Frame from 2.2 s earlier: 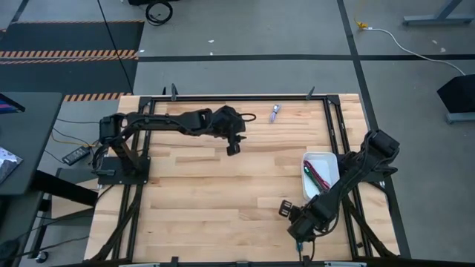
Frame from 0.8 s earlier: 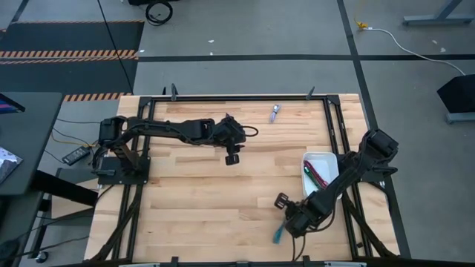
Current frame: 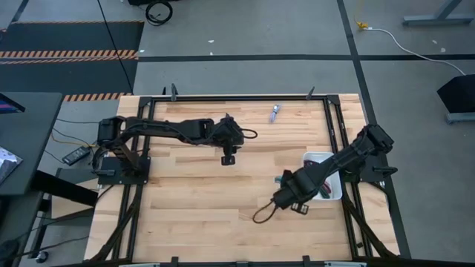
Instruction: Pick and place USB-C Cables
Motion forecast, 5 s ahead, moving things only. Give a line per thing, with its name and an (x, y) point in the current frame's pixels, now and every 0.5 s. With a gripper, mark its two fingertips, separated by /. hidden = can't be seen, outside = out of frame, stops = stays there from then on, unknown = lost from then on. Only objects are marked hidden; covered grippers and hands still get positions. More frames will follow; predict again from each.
teal bundled cable: (288, 183) hidden hidden hidden hidden hidden hidden (320, 185) stops
robot's left gripper: (240, 140)/(241, 146) (240, 135)/(240, 141) (239, 135)/(239, 141) (238, 137)/(238, 144) (238, 138)/(238, 145) (239, 134)/(239, 141) (234, 124)/(238, 130) (231, 125)/(234, 129) (239, 116)/(237, 121) (232, 110)/(230, 116) (232, 119)/(226, 128)
robot's right gripper: (308, 190)/(308, 189) (313, 188)/(314, 187) (330, 186)/(331, 185) (328, 189)/(332, 188) (318, 187)/(324, 185) (293, 163)/(298, 159) (289, 136)/(295, 132) (294, 130)/(301, 125) (299, 123)/(305, 118) (299, 119)/(306, 115) (296, 129)/(302, 124)

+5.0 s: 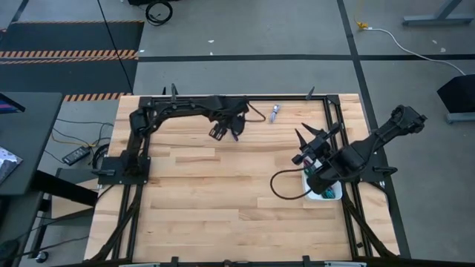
purple bundled cable: (233, 131) hidden hidden hidden hidden (260, 150) (266, 146) (268, 149) (268, 154) (270, 156) (273, 157)
robot's left gripper: (232, 119)/(226, 128) (237, 131)/(231, 138) (236, 135)/(232, 139) (234, 136)/(234, 136) (241, 147)/(241, 147) (264, 146)/(264, 146) (264, 141)/(264, 141) (270, 146)/(270, 146) (268, 141)/(268, 142) (268, 149)/(268, 149) (272, 155)/(272, 155)
robot's right gripper: (296, 129)/(302, 124) (294, 133)/(300, 127) (294, 133)/(300, 127) (294, 133)/(300, 127) (295, 132)/(300, 127) (293, 139)/(298, 133) (280, 145)/(290, 134) (267, 150)/(277, 135) (265, 162)/(272, 144) (266, 158)/(273, 141) (263, 159)/(269, 144)

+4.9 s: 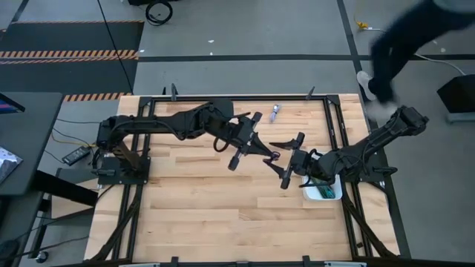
purple bundled cable: (272, 157) (273, 157) (274, 156) (275, 156) hidden hidden hidden (313, 171) stops
robot's left gripper: (271, 155)/(271, 155) (271, 154)/(271, 155) (253, 129)/(252, 138) (250, 119)/(250, 128) (250, 122)/(250, 131) (243, 120)/(243, 128) (249, 116)/(249, 124) (250, 115)/(251, 124) (236, 102)/(238, 109) (238, 101)/(239, 108) (233, 102)/(234, 109)
robot's right gripper: (263, 160)/(269, 144) (267, 147)/(267, 146) (281, 139)/(281, 139) (277, 168)/(278, 167) (318, 180)/(319, 179) (322, 184)/(327, 180) (291, 163)/(297, 157) (276, 146)/(279, 138) (273, 138)/(275, 130) (269, 120)/(274, 114) (270, 120)/(276, 117)

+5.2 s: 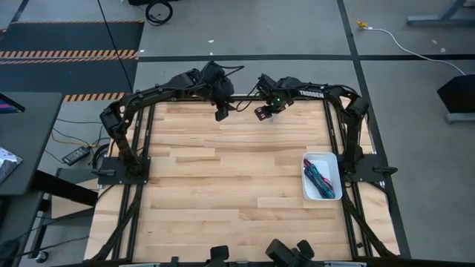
pale lavender bundled cable: (275, 113) (275, 114) hidden hidden hidden hidden hidden hidden hidden (317, 191) hidden
robot's left gripper: (234, 103)/(235, 110) (234, 103)/(235, 110) (235, 105)/(236, 112) (235, 105)/(236, 112) (234, 107)/(235, 114) (236, 114)/(237, 121) (238, 114)/(238, 121) (238, 115)/(239, 122) (260, 132)/(257, 138) (290, 144)/(288, 155) (274, 153)/(272, 164)
robot's right gripper: (266, 116)/(272, 113) (271, 121)/(276, 118) (278, 125)/(278, 125) (287, 126)/(288, 126) (298, 163)/(299, 162) (325, 186)/(326, 186) (323, 187)/(328, 183) (315, 180)/(321, 175) (283, 180)/(287, 174) (294, 216)/(294, 207) (298, 182)/(300, 174)

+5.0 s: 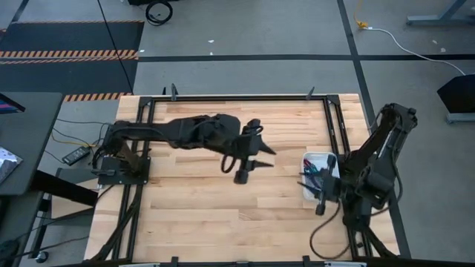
robot's left gripper: (274, 153)/(272, 164) (237, 156)/(238, 163) (202, 158)/(202, 161) (177, 153)/(177, 156) (180, 151)/(180, 154) (181, 148)/(181, 151) (176, 143)/(176, 143) (179, 145)/(179, 146) stops
robot's right gripper: (298, 182)/(300, 174) (284, 163)/(285, 156) (292, 155)/(292, 148) (302, 158)/(302, 156) (303, 159)/(303, 159) (296, 165)/(296, 158) (304, 187)/(304, 181) (311, 196)/(313, 191) (316, 175)/(321, 172) (306, 177)/(311, 173) (301, 178)/(306, 174)

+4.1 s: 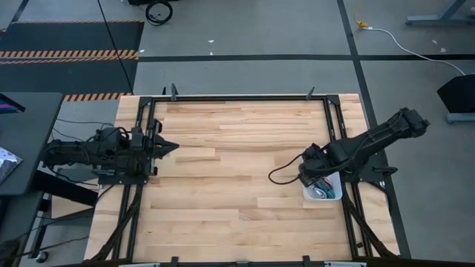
white plastic tray: (321, 176) (321, 175) (320, 175) (315, 173) (289, 165) (273, 163) (258, 163) (243, 162) stops
robot's right gripper: (313, 175)/(318, 172) (303, 178)/(308, 175) (302, 178)/(306, 174) (298, 177)/(299, 176) (278, 179)/(278, 178) (256, 175)/(256, 175) (239, 176)/(239, 176) (240, 180)/(240, 180) (239, 178)/(239, 177) stops

